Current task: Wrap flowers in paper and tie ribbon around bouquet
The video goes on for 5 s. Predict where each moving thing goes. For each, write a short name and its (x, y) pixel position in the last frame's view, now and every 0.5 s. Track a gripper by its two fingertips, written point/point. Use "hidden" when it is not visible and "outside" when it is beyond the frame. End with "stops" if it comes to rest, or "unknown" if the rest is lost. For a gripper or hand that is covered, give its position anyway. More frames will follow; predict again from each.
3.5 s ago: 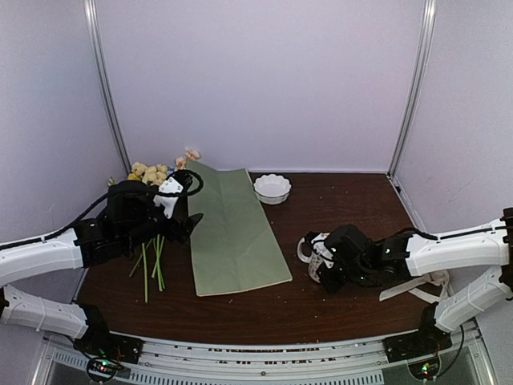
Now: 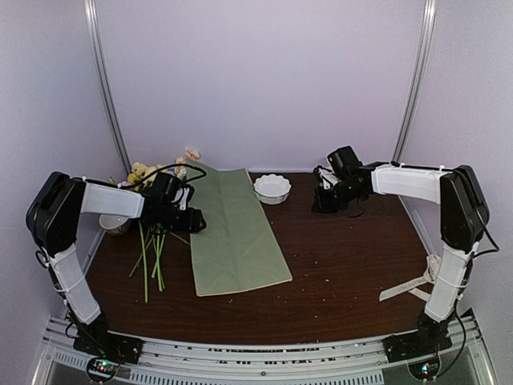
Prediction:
green and peach wrapping paper: (232, 234) (229, 230) (210, 217) (238, 228) (268, 257) (265, 274) stops
robot's left gripper: (189, 225)/(206, 226) (195, 221)/(195, 221) (190, 200)/(190, 200) (207, 215)/(207, 215) (239, 247)/(239, 247) (242, 253)/(242, 253) stops
robot's right gripper: (313, 209)/(313, 209) (315, 210)/(315, 210) (314, 206)/(314, 206) (327, 186)/(327, 186) (346, 191)/(351, 191) (349, 213)/(366, 218) (334, 220)/(349, 228) (327, 228)/(344, 236) (320, 248)/(333, 256) (308, 243)/(319, 254) (322, 254)/(338, 267)

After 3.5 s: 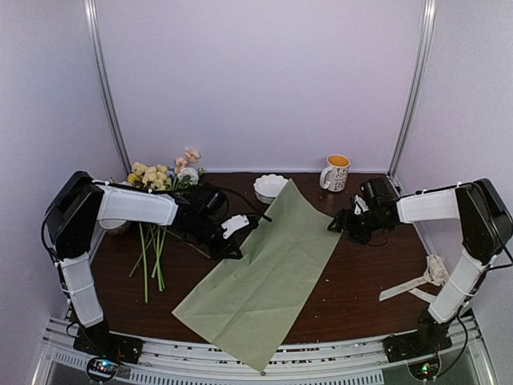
green and peach wrapping paper: (263, 277) (263, 277) (263, 277) (263, 276) (263, 276) (262, 274) (261, 271) (262, 267) (272, 262) (282, 257) (288, 252)
robot's left gripper: (241, 257)/(241, 257) (241, 257)/(241, 257) (241, 257)/(241, 257) (242, 256)/(242, 256) (242, 258)/(242, 258) (242, 258)/(242, 258) (242, 257)/(242, 257) (240, 251)/(245, 262) (257, 215)/(263, 238) (298, 235)/(302, 263) (298, 249)/(300, 271)
robot's right gripper: (328, 228)/(345, 237) (318, 248)/(331, 256) (308, 243)/(321, 253) (321, 254)/(337, 268) (308, 251)/(321, 265) (303, 251)/(313, 262) (298, 249)/(304, 255) (305, 243)/(305, 243) (315, 233)/(315, 233) (316, 225)/(316, 225) (318, 219)/(318, 219)

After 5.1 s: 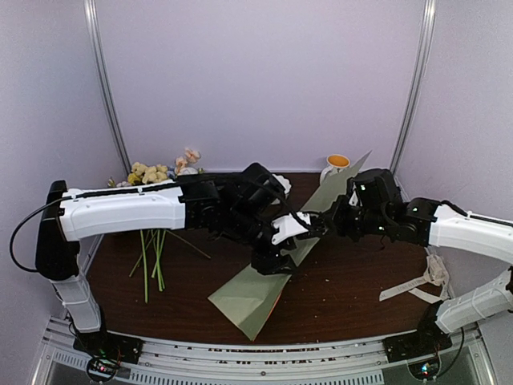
green and peach wrapping paper: (289, 250) (298, 238) (299, 225) (301, 225) (303, 223) (304, 221) (304, 220) (304, 219) (300, 224) (282, 252) (279, 259)
robot's left gripper: (295, 251)/(297, 273) (247, 271)/(245, 296) (247, 269)/(247, 288) (260, 269)/(261, 282) (259, 266)/(261, 280) (260, 267)/(261, 282) (262, 272)/(263, 285) (256, 262)/(258, 275) (255, 267)/(255, 267) (262, 268)/(262, 268) (268, 267)/(268, 267)
robot's right gripper: (319, 218)/(319, 218) (321, 205)/(321, 205) (324, 196)/(324, 196) (325, 196)/(325, 196) (326, 194)/(326, 194) (326, 194)/(326, 194) (327, 193)/(327, 193) (327, 193)/(327, 193) (327, 194)/(327, 194) (321, 197)/(338, 207) (332, 217)/(351, 221)

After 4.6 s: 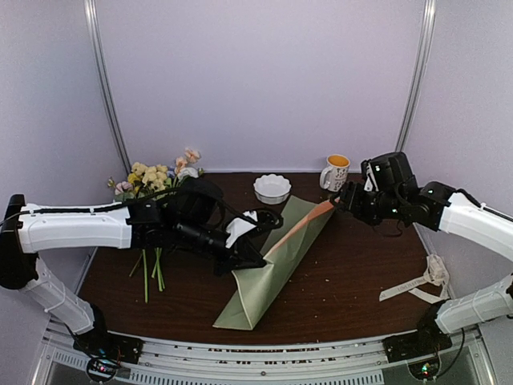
green and peach wrapping paper: (277, 260) (280, 258) (280, 259) (281, 259) (280, 259) (283, 257) (293, 254) (299, 251) (290, 245) (274, 231) (264, 237)
robot's left gripper: (264, 264)/(264, 264) (268, 267)/(268, 267) (267, 270)/(267, 270) (267, 271)/(267, 271) (267, 271)/(267, 271) (261, 257)/(264, 275) (255, 213)/(264, 238) (262, 224)/(275, 239) (254, 223)/(254, 223) (195, 206)/(195, 206) (162, 163)/(162, 163)
robot's right gripper: (331, 199)/(350, 209) (335, 213)/(355, 218) (342, 190)/(357, 199) (338, 192)/(351, 201) (335, 201)/(342, 207) (335, 196)/(335, 196) (313, 169)/(313, 169) (304, 166)/(304, 166) (318, 161)/(318, 161) (361, 170)/(361, 170) (369, 161)/(369, 161)

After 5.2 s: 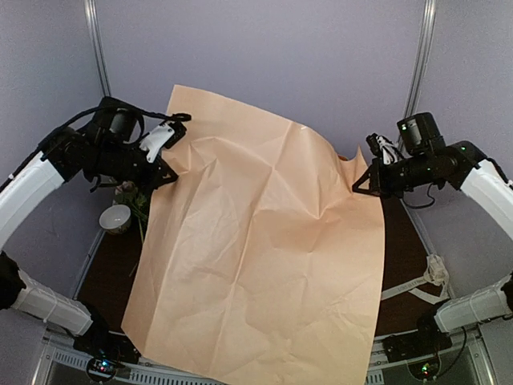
green and peach wrapping paper: (258, 250) (242, 289) (242, 289) (239, 284) (244, 291) stops
pink flower stem: (152, 213) (152, 213) (152, 213) (152, 213) (152, 213) (152, 213) (152, 213) (152, 210) (149, 201) (146, 191) (143, 161)
yellow flower stem: (141, 229) (141, 229) (141, 229) (141, 229) (141, 229) (141, 229) (141, 229) (140, 229) (137, 229) (133, 229) (130, 233)
robot's left gripper: (175, 177)/(175, 177) (194, 238)/(194, 238) (195, 240)/(195, 240) (195, 225)/(201, 230) (186, 195)/(200, 204) (148, 211)/(161, 209) (145, 220)/(157, 215) (152, 221)/(154, 220) (144, 204)/(145, 203) (141, 190)/(143, 190) (136, 167)/(137, 167)
robot's right gripper: (354, 188)/(354, 188) (338, 247)/(338, 247) (337, 246)/(337, 246) (338, 247)/(338, 247) (337, 240)/(347, 244) (350, 228)/(362, 232) stops

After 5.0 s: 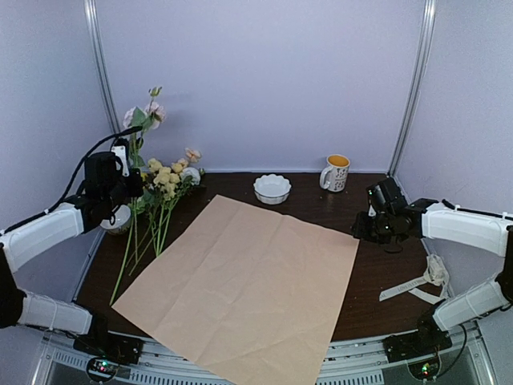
pink flower stem: (140, 162) (181, 151) (226, 220) (230, 234) stops
white flower stem: (168, 213) (168, 213) (168, 213) (168, 213) (168, 213) (168, 213) (168, 213) (168, 213) (168, 166) (188, 101) (227, 111)
robot's left gripper: (136, 173)/(138, 173) (181, 164)/(183, 163) (223, 227)/(229, 220) (168, 190)/(197, 183) (140, 222)/(148, 220) (159, 207)/(168, 208) (164, 213)/(171, 215) (168, 217)/(168, 217) (156, 167)/(156, 167) (200, 137)/(201, 137) (244, 152)/(244, 152)
robot's right gripper: (352, 229)/(364, 232) (345, 223)/(357, 225) (342, 221)/(355, 224) (342, 223)/(355, 224) (341, 223)/(355, 225) (341, 223)/(355, 225) (340, 226)/(354, 227) (341, 227)/(354, 228) (335, 207)/(348, 207) (258, 191)/(269, 179) (237, 179)/(237, 179)

